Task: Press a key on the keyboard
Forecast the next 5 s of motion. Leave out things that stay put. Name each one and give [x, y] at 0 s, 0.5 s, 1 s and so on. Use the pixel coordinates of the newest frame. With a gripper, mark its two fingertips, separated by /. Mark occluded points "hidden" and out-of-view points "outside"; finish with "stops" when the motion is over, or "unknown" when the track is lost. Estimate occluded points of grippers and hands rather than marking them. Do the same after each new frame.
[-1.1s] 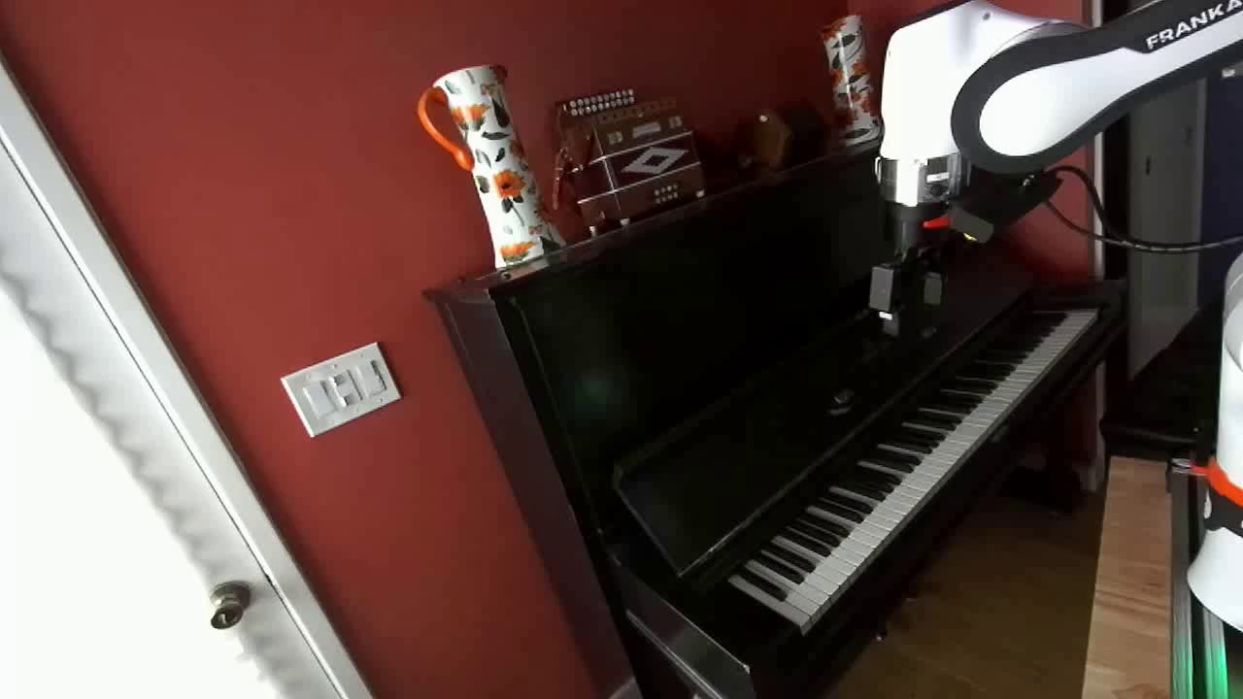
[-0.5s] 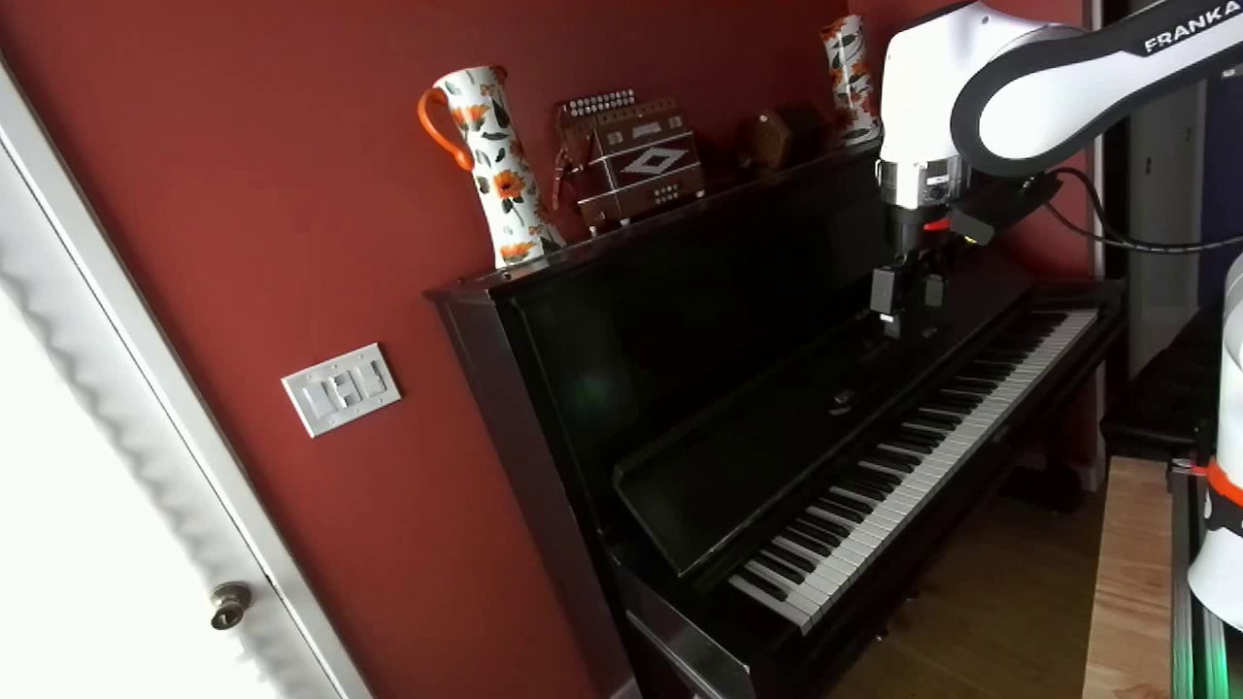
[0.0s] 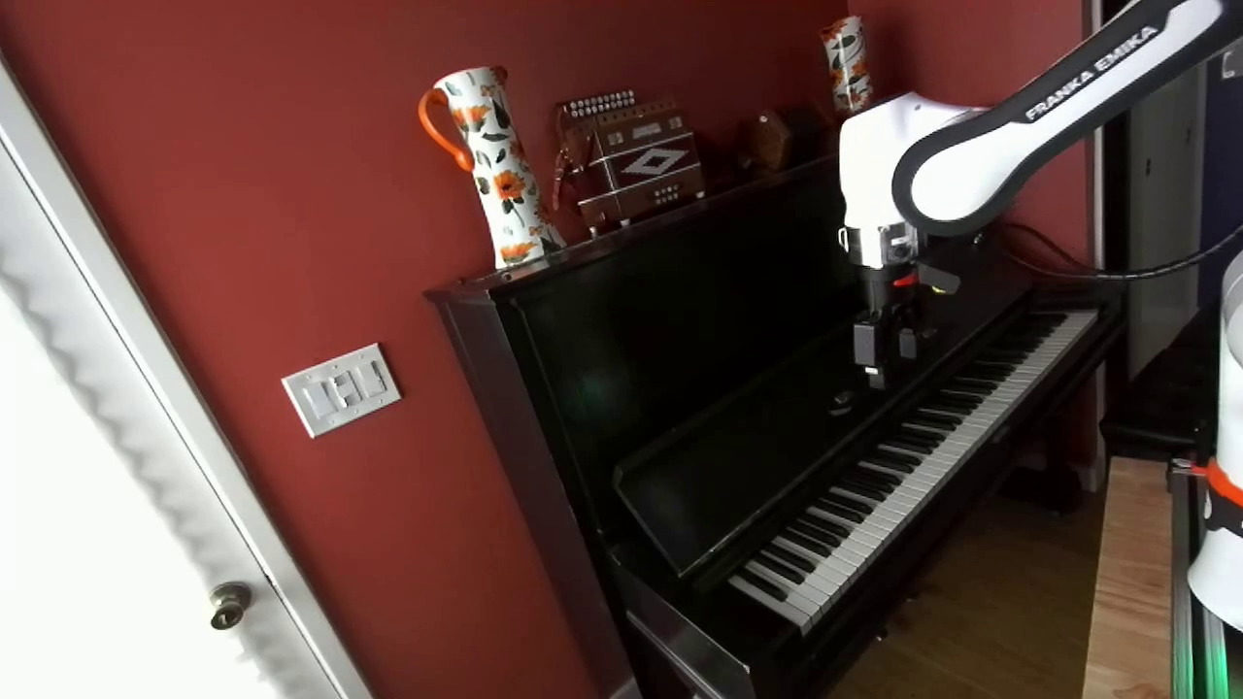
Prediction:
gripper: [908, 357]/[881, 386] [900, 423]/[881, 452] [891, 462]/[884, 474] [895, 484]/[895, 484] [896, 497]/[896, 497] [894, 500]/[893, 501] stops

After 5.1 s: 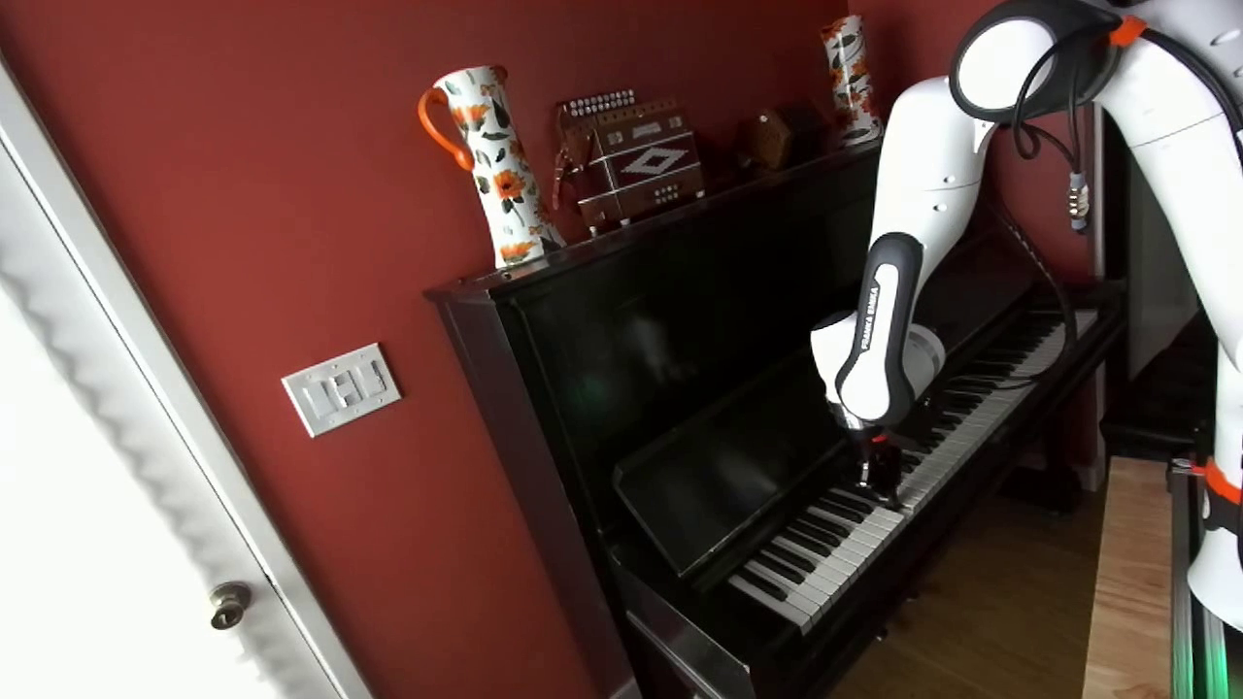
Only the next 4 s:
gripper: [895, 508]/[894, 508] [888, 498]/[888, 498] [884, 490]/[884, 490] [889, 474]/[877, 488] [896, 449]/[873, 476] [891, 421]/[867, 445] [881, 385]/[854, 409] [879, 365]/[851, 390] [877, 353]/[848, 378]

